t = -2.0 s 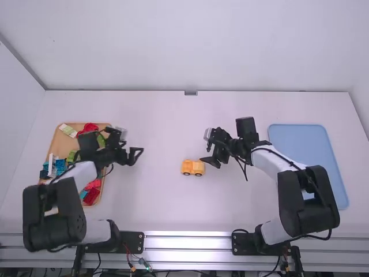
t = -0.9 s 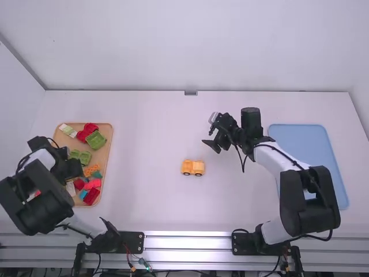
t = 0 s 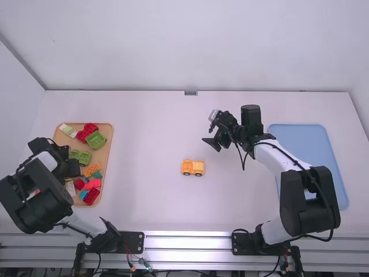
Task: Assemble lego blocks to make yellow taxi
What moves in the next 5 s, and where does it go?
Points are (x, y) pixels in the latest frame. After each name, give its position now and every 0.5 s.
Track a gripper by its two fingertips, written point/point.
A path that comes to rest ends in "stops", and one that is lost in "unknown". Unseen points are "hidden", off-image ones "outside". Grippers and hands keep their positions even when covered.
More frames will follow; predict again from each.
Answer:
robot's left gripper: (63, 175)/(78, 172) (64, 176)/(78, 173) (66, 178)/(80, 175) (68, 176)/(79, 173) (69, 175)/(79, 173) (71, 176)/(77, 174) (89, 151)/(94, 150) (150, 151)/(155, 152) (164, 163)/(168, 161) (159, 170)/(161, 165) (163, 167)/(164, 163)

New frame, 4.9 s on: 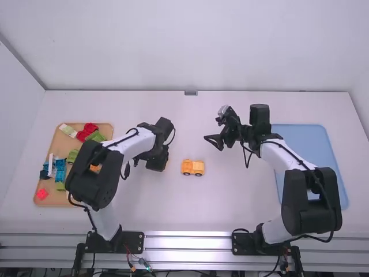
robot's left gripper: (161, 170)/(162, 165) (167, 169)/(168, 165) (167, 172)/(168, 162) (162, 178)/(166, 159) (151, 140)/(175, 140) (161, 139)/(164, 159) (163, 144)/(162, 167) (167, 158)/(168, 176) (167, 162)/(168, 177) (168, 164)/(169, 174) (168, 164)/(168, 170)
robot's right gripper: (205, 137)/(216, 120) (205, 138)/(215, 121) (205, 138)/(216, 121) (205, 138)/(216, 121) (205, 138)/(215, 121) (205, 138)/(215, 121) (204, 139)/(214, 122) (199, 145)/(208, 125) stops

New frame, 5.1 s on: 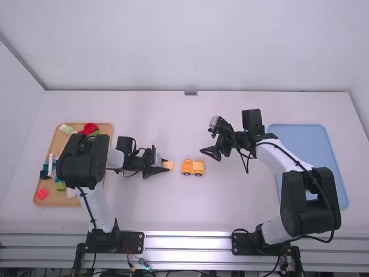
yellow lego block: (167, 166) (178, 162) (186, 165) stops
robot's left gripper: (168, 163)/(169, 168) (181, 159)/(181, 164) (187, 162)/(186, 167) (188, 161)/(188, 167) (188, 161)/(188, 166) (190, 163)/(190, 168) (190, 160)/(190, 166) (191, 160)/(190, 168) (192, 158)/(192, 171) (190, 159)/(190, 159) (191, 165)/(191, 165)
robot's right gripper: (201, 150)/(208, 130) (198, 166)/(202, 144) (193, 177)/(196, 156) (192, 175)/(194, 159) stops

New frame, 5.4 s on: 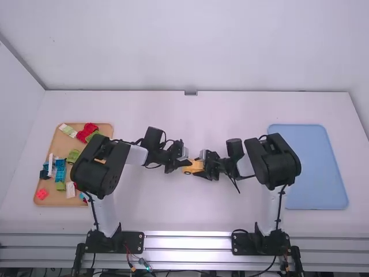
robot's left gripper: (191, 164)/(191, 164) (172, 127)/(180, 144) (145, 122)/(158, 132) (107, 141)/(129, 137) (65, 167)/(87, 151) (69, 171)/(90, 158) (60, 163)/(84, 158) (67, 160)/(88, 165) (76, 160)/(85, 171) (83, 165)/(89, 177) (88, 164)/(93, 175)
robot's right gripper: (193, 173)/(195, 161) (194, 171)/(196, 160) (195, 178)/(195, 158) (205, 169)/(209, 148) (206, 160)/(211, 138) (204, 158)/(209, 136) (207, 152)/(214, 131) (207, 146)/(215, 125) (212, 134)/(225, 115) (206, 133)/(218, 114) (206, 133)/(218, 114)

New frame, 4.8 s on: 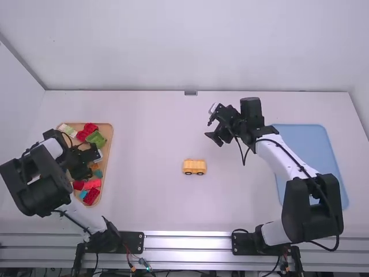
orange-yellow lego piece: (92, 168) (92, 167) (91, 164) (96, 154) (133, 143) (171, 133) (189, 124) (193, 118) (193, 116) (191, 117) (187, 115)
robot's left gripper: (86, 164)/(91, 176) (90, 165)/(93, 173) (91, 167)/(93, 172) (84, 154)/(87, 158) (119, 129)/(120, 134) (178, 127)/(177, 133) (194, 122)/(192, 129) (195, 116)/(194, 123) stops
robot's right gripper: (206, 133)/(218, 114) (206, 133)/(218, 114) (205, 133)/(218, 114) (205, 133)/(218, 114) (196, 134)/(205, 112) (199, 137)/(201, 111) (200, 137)/(198, 113) (191, 131)/(191, 109) (191, 126)/(192, 108) (192, 125)/(193, 107) (195, 127)/(195, 109)

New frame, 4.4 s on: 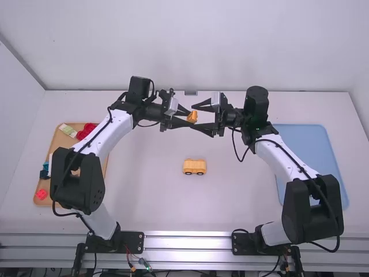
orange-yellow lego piece: (192, 117) (188, 115) (184, 114) (186, 118) (186, 118) (185, 120) (187, 127) (188, 134) (176, 152) (169, 163) (169, 165)
robot's left gripper: (194, 116)/(193, 122) (192, 116)/(192, 122) (186, 113)/(187, 120) (187, 119)/(187, 125) (187, 118)/(187, 125) (187, 110)/(187, 133) (183, 120)/(187, 139) (143, 106)/(163, 117) (93, 122)/(122, 123) (74, 134)/(104, 129) (75, 134)/(105, 129)
robot's right gripper: (191, 125)/(192, 108) (195, 127)/(195, 109) (195, 128)/(195, 110) (189, 125)/(188, 109) (185, 123)/(185, 110) (184, 120)/(184, 114) (200, 113)/(203, 109) (192, 132)/(196, 128) (167, 152)/(169, 147) (165, 166)/(166, 161) (165, 165)/(166, 160)

